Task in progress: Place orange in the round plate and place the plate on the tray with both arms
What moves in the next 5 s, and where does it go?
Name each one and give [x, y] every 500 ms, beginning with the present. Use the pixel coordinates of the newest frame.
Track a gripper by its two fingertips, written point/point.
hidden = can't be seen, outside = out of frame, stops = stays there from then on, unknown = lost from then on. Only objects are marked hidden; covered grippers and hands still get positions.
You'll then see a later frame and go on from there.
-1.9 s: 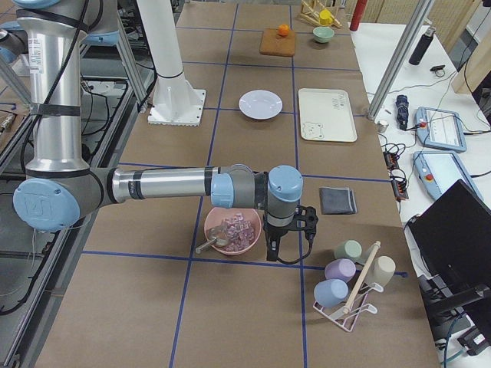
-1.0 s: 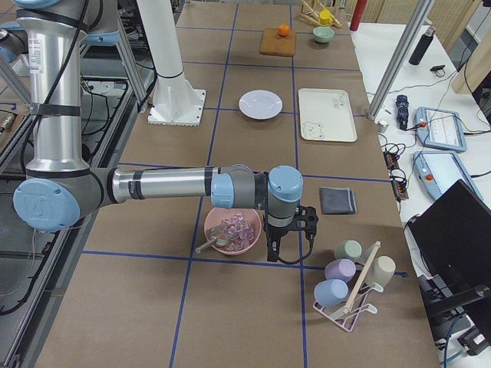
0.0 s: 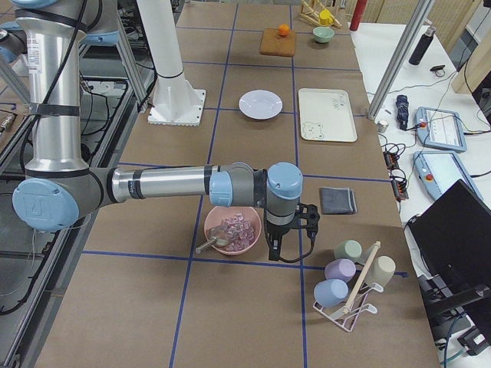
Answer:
orange: [283, 30] [283, 30] [283, 30] [283, 30] [283, 30] [283, 30] [283, 30] [289, 28] [289, 39] [282, 58] [275, 75]
robot's left gripper: outside/[282, 1] [286, 4]/[284, 11] [288, 18]/[288, 26] [287, 22]/[287, 29] [285, 24]/[285, 32] [284, 26]/[284, 34] [282, 28]/[282, 36] [285, 31]/[284, 37] [298, 29]/[298, 35] [288, 54]/[290, 61] [268, 77]/[270, 85]
robot's right gripper: [275, 229]/[273, 256] [278, 229]/[277, 255] [278, 229]/[277, 256] [279, 229]/[277, 256] [279, 230]/[277, 256] [279, 230]/[278, 256] [279, 230]/[277, 256] [279, 229]/[277, 255] [278, 222]/[277, 249] [284, 207]/[283, 233] [298, 167]/[296, 190]

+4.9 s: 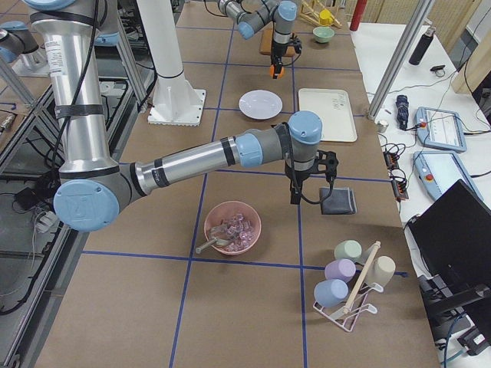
orange: [277, 71] [271, 84] [265, 96] hidden hidden hidden hidden [264, 101] stops
robot's left gripper: [273, 72]/[275, 79] [262, 89]/[264, 97] [260, 99]/[261, 108] [261, 97]/[262, 108] [277, 78]/[279, 87] [309, 37]/[310, 46] [316, 22]/[317, 32] stops
robot's right gripper: [295, 179]/[294, 203] [298, 143]/[294, 165] [295, 133]/[291, 154] [294, 130]/[290, 151] [290, 121]/[285, 140] [282, 107]/[276, 126] [271, 103]/[266, 120] [267, 104]/[262, 121] [265, 107]/[260, 124] stops

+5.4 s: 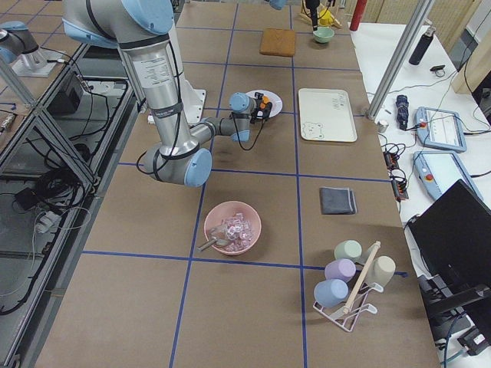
orange: [264, 100] [267, 96] [276, 94] [302, 99] [328, 103] [334, 106] [331, 107] stops
white round plate: [261, 103] [264, 99] [273, 97] [298, 100] [322, 103] [327, 105] [325, 108] [322, 110] stops
robot's left gripper: [314, 23]/[315, 33] [314, 23]/[315, 33] [315, 21]/[316, 31] [316, 19]/[317, 29] [316, 19]/[317, 29] [315, 20]/[316, 29] [314, 20]/[316, 30] [314, 20]/[316, 29] [308, 18]/[308, 28] [300, 6]/[298, 15] outside/[288, 4]
robot's right gripper: [262, 102]/[257, 119] [264, 103]/[260, 116] [269, 101]/[268, 103] [294, 97]/[293, 99] [321, 108]/[320, 110] [320, 113]/[319, 114] [318, 112]/[314, 118] [314, 110]/[306, 125] [309, 148]/[302, 165] [291, 211]/[294, 235] [281, 242]/[284, 269]

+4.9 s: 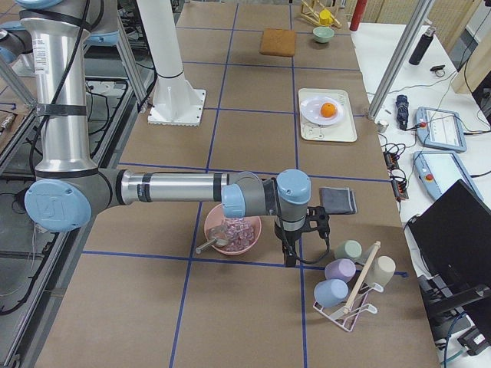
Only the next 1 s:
robot's right gripper: [284, 238]/[288, 264] [278, 244]/[280, 271] [277, 242]/[278, 270]

